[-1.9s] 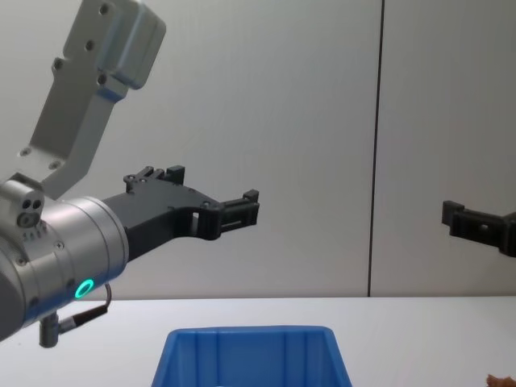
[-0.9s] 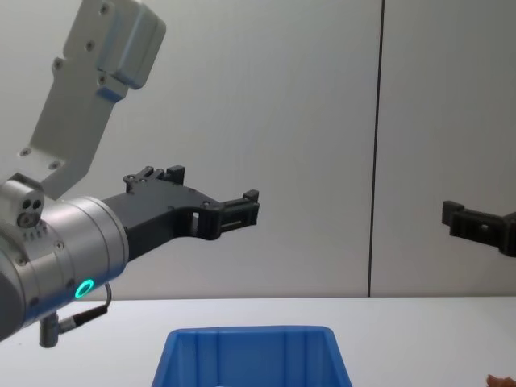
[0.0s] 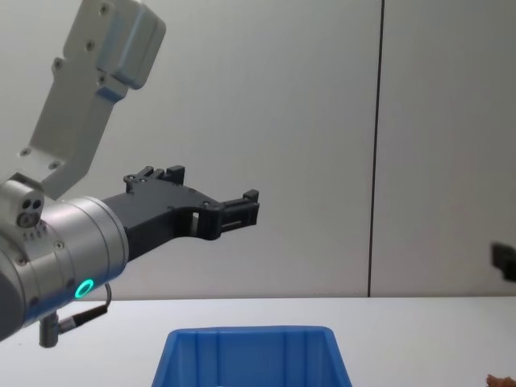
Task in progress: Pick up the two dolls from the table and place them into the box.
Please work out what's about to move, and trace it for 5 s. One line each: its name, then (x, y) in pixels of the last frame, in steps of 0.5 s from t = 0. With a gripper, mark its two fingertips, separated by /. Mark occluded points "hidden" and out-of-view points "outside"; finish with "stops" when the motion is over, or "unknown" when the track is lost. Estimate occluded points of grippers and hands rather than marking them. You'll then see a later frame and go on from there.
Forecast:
brown toy lion: (502, 382) (502, 382) (502, 382) (502, 382) (502, 381) (503, 375) (505, 354) (495, 293) (443, 261) (359, 269) (271, 309)
right gripper: (498, 256)/(514, 242) outside outside outside outside outside (510, 385)/(514, 371) (486, 333)/(514, 319) (430, 300)/(475, 287) (347, 310)/(395, 291) (249, 356)/(293, 330)

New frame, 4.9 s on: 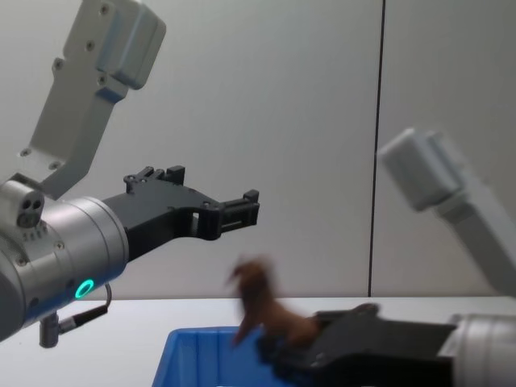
right gripper: (265, 348)/(310, 322) (181, 385)/(223, 360) (218, 372)/(271, 326) (323, 344)/(377, 295) (450, 361)/(484, 316) outside outside outside outside outside outside

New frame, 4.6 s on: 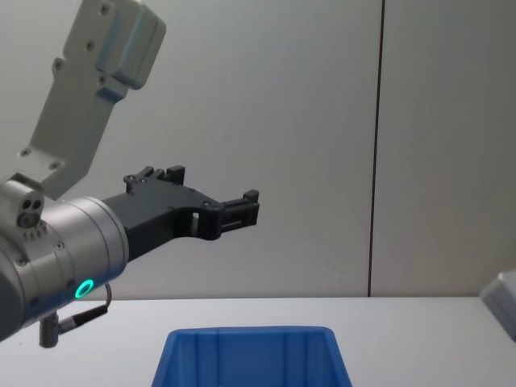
pink toy pig: hidden hidden (438, 367) (410, 342) (364, 302) (303, 286) hidden hidden hidden hidden hidden
left gripper: (252, 198)/(177, 174) (252, 198)/(177, 174) (252, 198)/(177, 174) (252, 198)/(177, 174) (252, 198)/(177, 174) (252, 198)/(177, 174) (252, 198)/(177, 174) (252, 198)/(177, 174) (252, 199)/(177, 175) (232, 218)/(157, 194) (179, 282)/(99, 258)
right gripper: outside outside (434, 385)/(476, 385) (404, 365)/(445, 359) (354, 329)/(395, 317) (290, 317)/(331, 301) (246, 324)/(295, 304) (248, 310)/(300, 290) (328, 266)/(381, 250) (421, 226)/(470, 213) (486, 199)/(514, 189)

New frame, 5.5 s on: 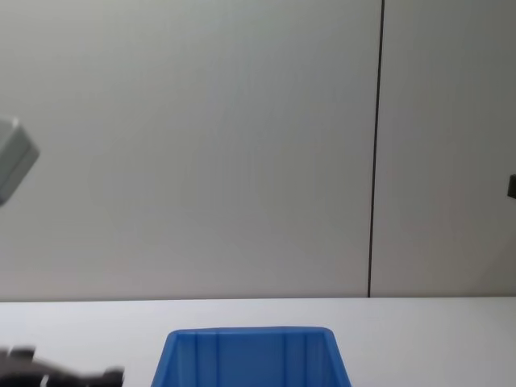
round blue toy: hidden hidden hidden hidden hidden hidden hidden hidden (90, 296) (129, 272) (188, 254)
left gripper: (115, 379)/(25, 356) outside outside outside outside outside outside outside (118, 288)/(69, 285) (153, 263)/(109, 261) (210, 245)/(173, 243)

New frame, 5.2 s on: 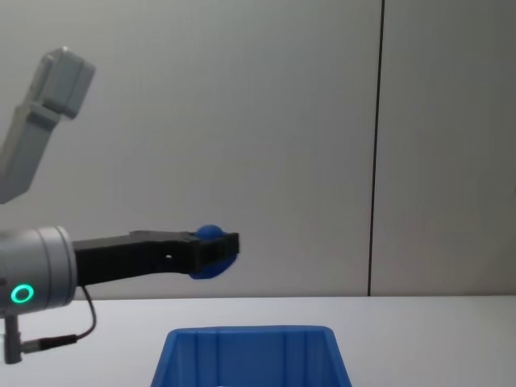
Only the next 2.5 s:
round blue toy: (211, 252) (228, 297) (245, 342) (259, 377) stops
left gripper: (233, 244)/(198, 242) (258, 248)/(220, 243) (284, 252)/(242, 244) (298, 248)/(253, 238) (267, 215)/(214, 202) (231, 178)/(170, 162)

